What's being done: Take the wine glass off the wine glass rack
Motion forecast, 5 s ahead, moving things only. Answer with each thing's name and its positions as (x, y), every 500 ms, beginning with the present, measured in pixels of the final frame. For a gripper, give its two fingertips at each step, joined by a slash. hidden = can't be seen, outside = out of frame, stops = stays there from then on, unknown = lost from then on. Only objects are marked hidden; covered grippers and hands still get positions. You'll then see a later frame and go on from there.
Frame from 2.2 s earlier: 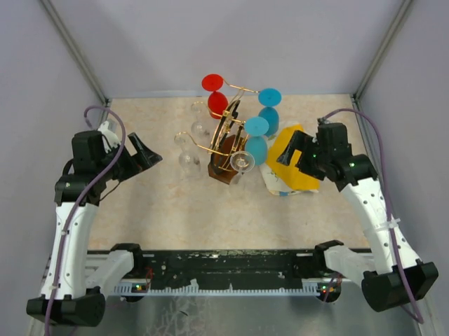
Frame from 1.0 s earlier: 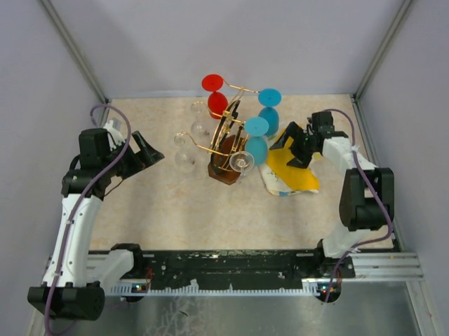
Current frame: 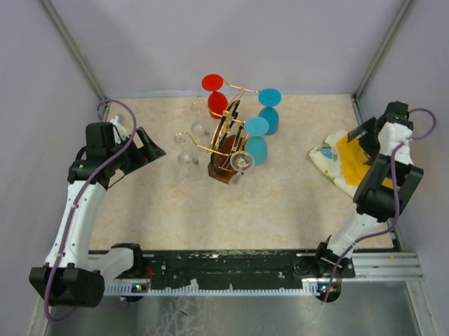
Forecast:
blue wine glass: (269, 111) (269, 111) (269, 111) (269, 111) (269, 111) (269, 111) (272, 110) (272, 106) (271, 101) (274, 102) (271, 94)
robot's left gripper: (145, 163)/(164, 153) (145, 162)/(164, 152) (143, 156)/(162, 145) (141, 153)/(161, 142) (142, 152)/(161, 142) (143, 156)/(162, 145) (144, 157)/(163, 146) (144, 157)/(163, 147) (144, 158)/(163, 148) (144, 158)/(163, 148) (145, 147)/(164, 137)
robot's right gripper: (348, 144)/(364, 163) (311, 145)/(329, 161) (321, 136)/(338, 150) (301, 91)/(314, 100) (284, 105)/(291, 112) (275, 98)/(281, 105) (273, 99)/(274, 100) (271, 95)/(271, 95) (269, 89)/(269, 89) (282, 90)/(282, 91) (265, 84)/(266, 85)

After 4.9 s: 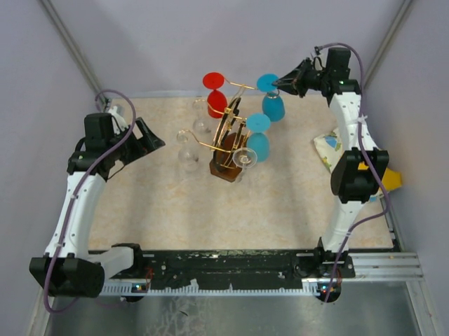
blue wine glass: (271, 98) (272, 80) (273, 62) (283, 54) (312, 73) (323, 94) (334, 105) (344, 110) (348, 110) (346, 108) (340, 107)
robot's left gripper: (144, 153)/(163, 143) (149, 119)/(166, 108) (161, 77)/(171, 66) (179, 74)/(186, 64) (193, 80)/(201, 73) (202, 83)/(207, 79) (199, 84)/(207, 78) (196, 81)/(202, 76) (195, 78)/(201, 73) (193, 78)/(199, 73) (190, 79)/(196, 74)
robot's right gripper: (272, 85)/(273, 85) (259, 83)/(259, 83) (287, 49)/(286, 50) (299, 36)/(299, 37) (319, 51)/(319, 51) (309, 88)/(310, 88) (315, 101)/(315, 101) (320, 111)/(320, 111) (323, 114)/(323, 114) (323, 118)/(324, 117) (310, 124)/(314, 121)

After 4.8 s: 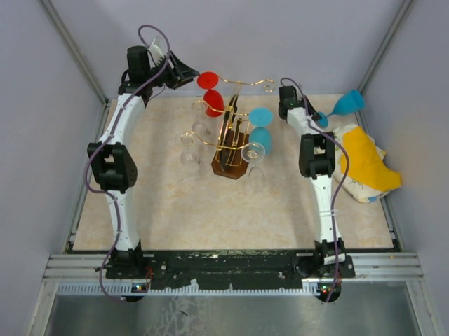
blue wine glass: (343, 106) (334, 108) (328, 110) (327, 110) (327, 110) (327, 110) (327, 110) (327, 110) (327, 110) (327, 110) hidden
red wine glass: (211, 94) (211, 94) (211, 94) (212, 94) (210, 91) (207, 88) (204, 84) (211, 87) (217, 91) (206, 96) (186, 93)
robot's left gripper: (192, 79)/(198, 73) (190, 80)/(196, 74) (190, 79)/(196, 73) (200, 75)/(203, 71) (201, 80)/(203, 78) (202, 75)/(202, 75) (198, 69)/(198, 69) (202, 65)/(202, 65) (210, 73)/(210, 73) (199, 75)/(199, 75) (176, 73)/(176, 73)
robot's right gripper: (319, 119)/(320, 118) (307, 125)/(316, 118) (296, 129)/(311, 121) (294, 134)/(310, 127) (295, 136)/(311, 131) (295, 138)/(311, 133) (295, 138)/(311, 134) (295, 138)/(310, 134) (295, 146)/(311, 143) (290, 160)/(308, 159) (281, 133)/(298, 137)

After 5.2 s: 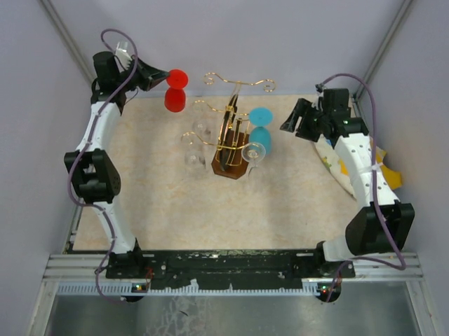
red wine glass: (176, 91) (155, 98) (150, 102) (148, 104) (138, 108) (124, 116) (105, 133) (97, 142) (96, 143) (97, 146) (102, 149)
light blue wine glass: (260, 132) (260, 132) (260, 132) (260, 131) (264, 127) (267, 123) (267, 118) (265, 119) (262, 123) (264, 128) (288, 132)
robot's left gripper: (167, 74)/(167, 74) (150, 79)/(150, 79) (146, 83)/(146, 83) (145, 85)/(145, 85) (142, 88)/(142, 88) (125, 92)/(125, 92) (129, 114)/(129, 114) (123, 127)/(123, 127) (123, 129)/(123, 129) (125, 136)/(125, 136) (131, 148)/(131, 148)
robot's right gripper: (282, 128)/(296, 134) (281, 109)/(292, 116) (269, 114)/(278, 120) (267, 116)/(269, 118) (269, 114)/(269, 114) (270, 110)/(271, 110) (271, 101)/(271, 101) (271, 100)/(271, 100) (256, 107)/(256, 107) (268, 114)/(269, 114) (288, 119)/(288, 119)

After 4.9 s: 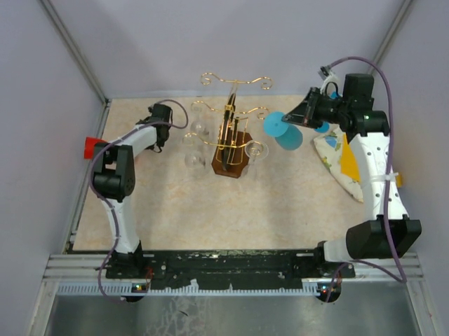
red wine glass: (102, 150) (100, 146) (107, 144) (113, 144) (116, 144) (117, 146) stops
light blue wine glass: (283, 131) (303, 134) (305, 136) (305, 136) (305, 136) (306, 136) (306, 136) (321, 147) (338, 160) (355, 173) (360, 187)
robot's left gripper: (131, 146)/(131, 146) (129, 151)/(129, 151) (134, 154)/(134, 154) (137, 156)/(137, 156) (133, 155)/(136, 157) (134, 151)/(139, 154) (135, 144)/(145, 148) (150, 132)/(168, 134) (153, 123)/(170, 121) (152, 108)/(166, 102) (144, 101)/(157, 92)
robot's right gripper: (283, 118)/(284, 118) (299, 121)/(299, 121) (301, 122)/(301, 122) (301, 122)/(301, 122) (301, 122)/(302, 122) (301, 122)/(301, 122) (301, 122)/(302, 122) (312, 129)/(313, 129) (323, 143)/(324, 143) (322, 168)/(323, 168) (329, 185)/(329, 185)

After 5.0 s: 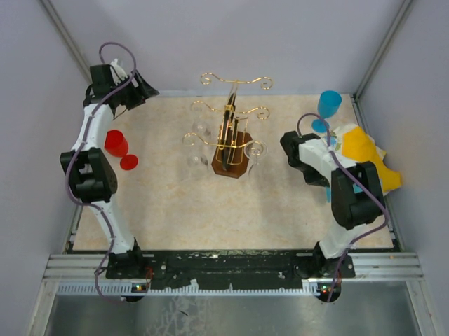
light blue wine glass: (360, 187) (368, 194) (366, 195) (363, 192) (360, 188) (360, 187) (360, 187) (360, 188) stops
robot's left gripper: (144, 101)/(157, 93) (141, 102)/(152, 92) (139, 104)/(150, 94) (139, 106)/(150, 96) (139, 107)/(149, 97) (138, 108)/(148, 98) stops
robot's right gripper: (329, 185)/(329, 185) (334, 192)/(335, 192) (337, 196)/(337, 195) (335, 198)/(340, 194) (335, 197)/(335, 197) (333, 196)/(340, 193) (331, 197)/(347, 193) (329, 198)/(343, 195) (338, 198)/(338, 198) (334, 189)/(339, 189) (343, 176)/(365, 191)

